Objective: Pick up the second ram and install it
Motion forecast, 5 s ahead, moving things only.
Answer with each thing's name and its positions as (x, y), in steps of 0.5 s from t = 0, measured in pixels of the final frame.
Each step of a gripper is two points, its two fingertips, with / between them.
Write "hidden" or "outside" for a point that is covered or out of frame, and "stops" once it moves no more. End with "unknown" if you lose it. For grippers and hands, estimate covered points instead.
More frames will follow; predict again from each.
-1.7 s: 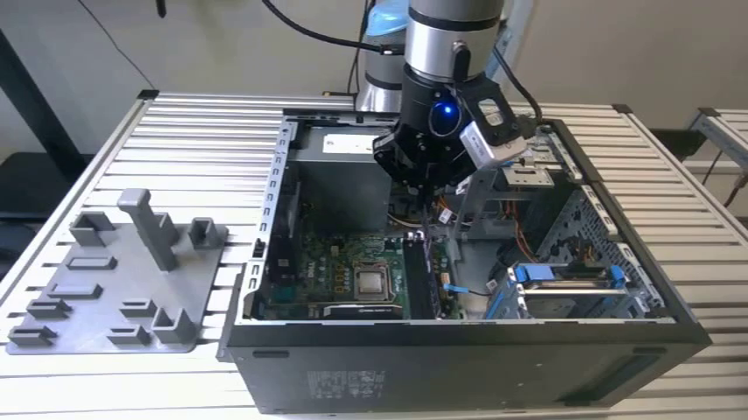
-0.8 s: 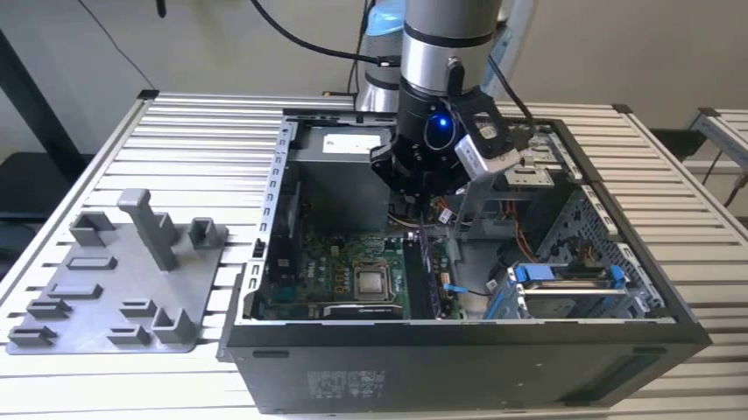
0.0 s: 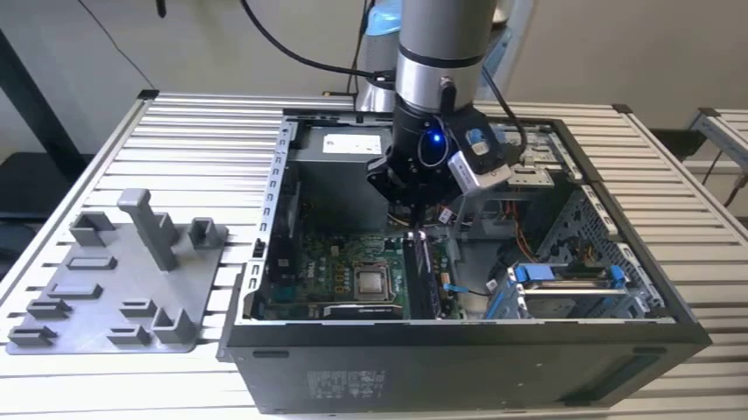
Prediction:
RAM stick: (416, 249) (415, 252) (414, 256) (413, 260) (411, 264) stops
gripper: (418, 221)/(415, 221) (417, 226)/(414, 226) (416, 231)/(413, 231) (414, 237)/(412, 237) (414, 238)/(411, 238) (414, 238)/(411, 238) (414, 240)/(411, 240) stops

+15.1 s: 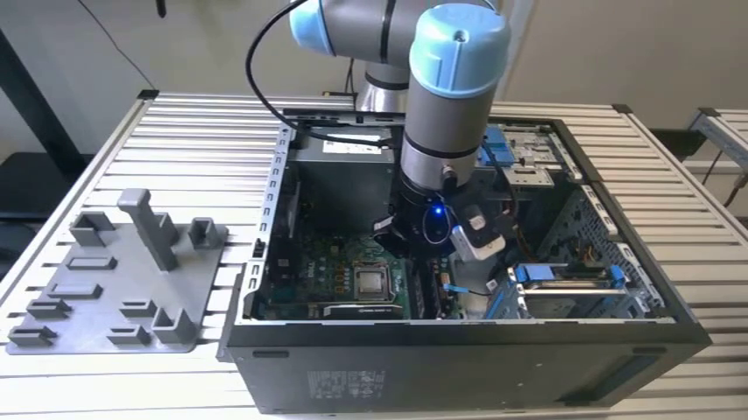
gripper: (419, 269)/(416, 269) (421, 269)/(414, 269) (425, 266)/(412, 266) (427, 256)/(414, 256) (428, 252)/(415, 253) (423, 252)/(420, 253) stops

